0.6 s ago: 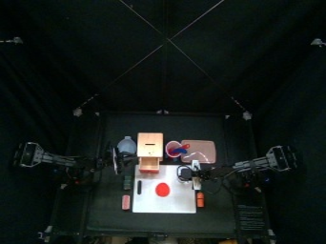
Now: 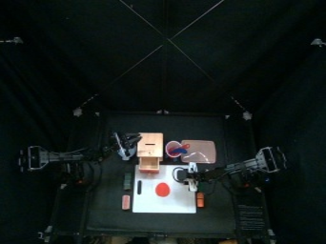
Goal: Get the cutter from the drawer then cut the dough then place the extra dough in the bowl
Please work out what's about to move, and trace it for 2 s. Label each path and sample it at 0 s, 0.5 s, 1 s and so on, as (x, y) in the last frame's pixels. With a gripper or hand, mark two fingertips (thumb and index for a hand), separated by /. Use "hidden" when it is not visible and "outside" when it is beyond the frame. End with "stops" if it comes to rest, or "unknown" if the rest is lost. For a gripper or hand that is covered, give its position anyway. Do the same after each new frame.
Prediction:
wooden drawer with red front: (149, 165) (149, 165) (149, 165) (150, 165) (149, 156)
left gripper: (142, 138)/(140, 134) (144, 132)/(142, 129) (146, 134)/(144, 132) (148, 137)/(146, 134) (149, 139)/(147, 136)
right gripper: (180, 174)/(180, 177) (173, 175)/(173, 178) (165, 181)/(165, 183) (152, 180)/(152, 182) (150, 168)/(150, 171)
hand on the left: outside (107, 241)/(111, 234) (110, 242)/(118, 231) (114, 242)/(122, 236) (113, 242)/(121, 234)

